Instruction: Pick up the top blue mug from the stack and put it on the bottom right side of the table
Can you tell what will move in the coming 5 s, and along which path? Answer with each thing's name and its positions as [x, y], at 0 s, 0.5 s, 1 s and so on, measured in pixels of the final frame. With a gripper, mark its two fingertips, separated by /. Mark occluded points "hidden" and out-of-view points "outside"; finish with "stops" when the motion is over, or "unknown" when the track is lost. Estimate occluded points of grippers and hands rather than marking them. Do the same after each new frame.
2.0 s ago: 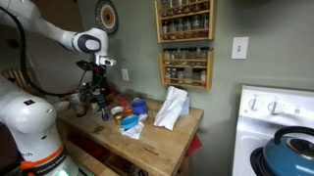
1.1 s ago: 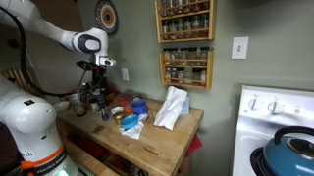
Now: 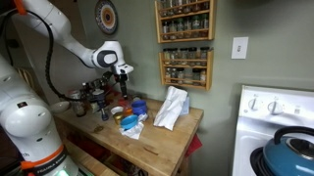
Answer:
gripper: [126, 99]/[125, 94] [130, 102]/[130, 97] [134, 99]/[130, 96] [130, 99]/[126, 96] [136, 96]/[130, 91] [148, 100]/[138, 98] [147, 99]/[138, 97] [147, 105]/[138, 103] [146, 107]/[138, 105] [145, 106]/[141, 105] [145, 106]/[143, 106]

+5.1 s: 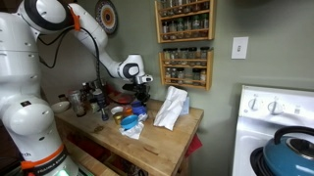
blue mug with handle: [138, 107] [139, 105] [140, 104] [139, 101] [138, 99] [143, 100] [136, 106] [130, 103] [137, 103] [139, 109] [145, 115]
dark blue mug: [139, 110] [140, 109] [140, 107] [140, 105] [139, 103] [143, 104] [138, 110] [131, 110] stops
small orange cup: [128, 111] [128, 111] [128, 111] [129, 110] [129, 110] [129, 110] [127, 110] [123, 108] stops
gripper: [145, 106]/[144, 106] [145, 106]/[145, 106] [147, 102]/[146, 102] [145, 99]/[145, 99] [143, 97]/[143, 97] [148, 98]/[148, 98] [141, 106]/[141, 106] [135, 103]/[135, 103] [145, 101]/[145, 101] [144, 110]/[144, 110] [145, 114]/[145, 114]

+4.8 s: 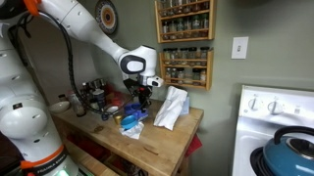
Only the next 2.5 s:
blue mug with handle: [140, 113] [152, 119] [159, 128] [157, 136] [158, 141] [159, 142]
gripper: [143, 113]/[143, 112] [153, 121]/[153, 121] [160, 133]/[160, 132] [157, 142]/[157, 142] [157, 147]/[157, 146] [158, 148]/[159, 139]

